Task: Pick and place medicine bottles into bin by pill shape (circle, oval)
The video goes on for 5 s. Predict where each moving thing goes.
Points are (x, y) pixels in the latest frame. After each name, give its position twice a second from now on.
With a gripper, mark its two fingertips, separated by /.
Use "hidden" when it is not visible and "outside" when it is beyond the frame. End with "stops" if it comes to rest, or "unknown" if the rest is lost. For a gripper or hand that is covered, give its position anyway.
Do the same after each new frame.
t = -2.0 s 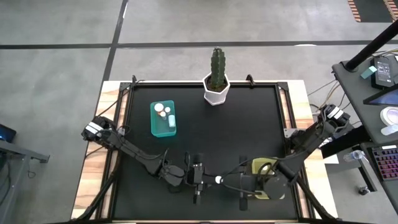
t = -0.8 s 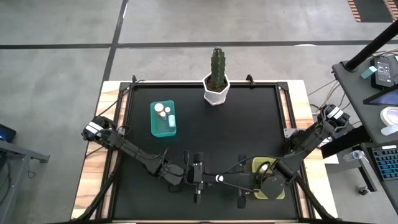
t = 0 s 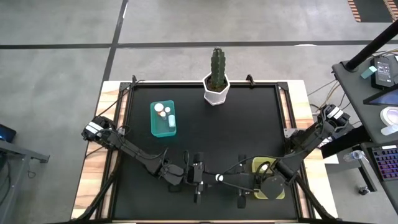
white medicine bottle: (219, 178) (223, 177) (222, 178) (221, 177) (226, 176) (231, 175) (248, 179) (266, 183) (271, 187) (270, 187) (267, 185)
left gripper: (220, 175)/(220, 181) (221, 174)/(220, 180) (220, 174)/(220, 180) (220, 173)/(220, 182) (218, 174)/(216, 185) (216, 175)/(213, 189) (214, 175)/(210, 190) stops
right gripper: (218, 174)/(218, 183) (221, 174)/(221, 181) (220, 175)/(220, 181) (219, 174)/(219, 181) (224, 173)/(224, 179) (229, 172)/(229, 178) (245, 176)/(245, 182) (263, 180)/(263, 186) (269, 184)/(269, 190) (268, 183)/(269, 191) (266, 179)/(267, 192)

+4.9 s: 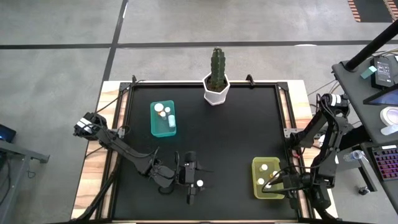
left gripper: (213, 172)/(211, 188) (213, 173)/(212, 188) (211, 176)/(210, 191) (206, 177)/(205, 194) (197, 175)/(196, 190) (175, 172)/(175, 187) (172, 160)/(174, 174) (168, 150)/(172, 165) (164, 146)/(168, 162) (160, 146)/(164, 161) (163, 149)/(165, 164)
right gripper: (267, 180)/(269, 192) (260, 177)/(261, 191) (251, 173)/(252, 187) (241, 167)/(243, 181) (236, 166)/(240, 179) (226, 166)/(232, 178) (213, 168)/(218, 181) (201, 172)/(206, 185) (194, 174)/(200, 188) stops

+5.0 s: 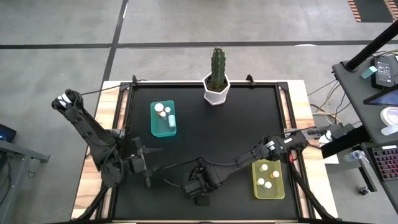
red bottle with white cap: hidden hidden hidden hidden hidden hidden (260, 176) (269, 172) stops
right gripper: (195, 176)/(201, 189) (197, 179)/(200, 187) (198, 180)/(200, 186) (200, 179)/(202, 185) (212, 181)/(215, 187) (236, 181)/(239, 187) (257, 173)/(259, 179) (266, 169)/(268, 175) stops

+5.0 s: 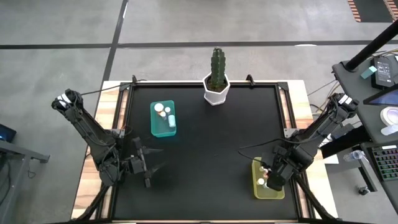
left gripper: (164, 150)/(165, 164) (164, 150)/(165, 164) (164, 150)/(165, 164) (164, 150)/(165, 164) (163, 141)/(164, 151) (162, 133)/(162, 138) (160, 126)/(160, 128) (157, 126)/(157, 128) stops
right gripper: (264, 170)/(266, 176) (264, 170)/(266, 176) (263, 168)/(267, 179) (262, 167)/(268, 179) (250, 151)/(256, 163) (237, 136)/(244, 147) (231, 123)/(238, 135) (252, 123)/(255, 136) (261, 124)/(260, 136) (255, 123)/(254, 133) (254, 121)/(253, 129)

